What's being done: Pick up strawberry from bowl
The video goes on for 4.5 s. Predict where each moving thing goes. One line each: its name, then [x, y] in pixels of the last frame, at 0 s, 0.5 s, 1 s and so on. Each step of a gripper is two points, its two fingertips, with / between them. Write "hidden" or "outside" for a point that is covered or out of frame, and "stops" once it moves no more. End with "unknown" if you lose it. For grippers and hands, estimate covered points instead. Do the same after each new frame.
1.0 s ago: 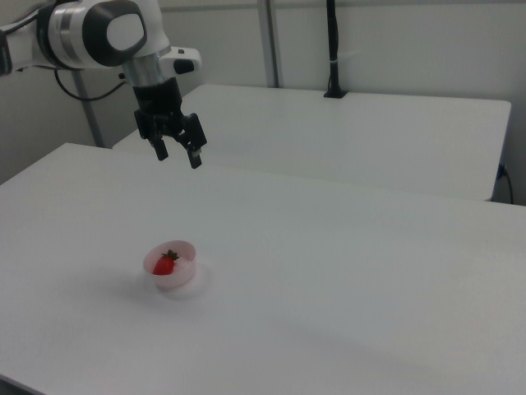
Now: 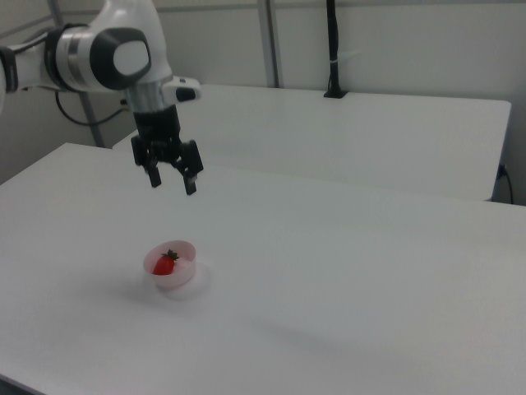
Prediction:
red strawberry: [165, 264] [165, 264] [165, 264] [165, 264] [166, 264] [167, 263] [191, 251] [228, 245] [275, 260] [322, 275]
gripper: [192, 194]/[160, 187] [184, 247]/[152, 243] [187, 261]/[161, 257] [183, 262]/[158, 258] [184, 272]/[159, 268] [181, 271]/[166, 268] [190, 244]/[174, 241] [245, 252]/[228, 249] [281, 241]/[248, 236] [225, 179]/[191, 174]

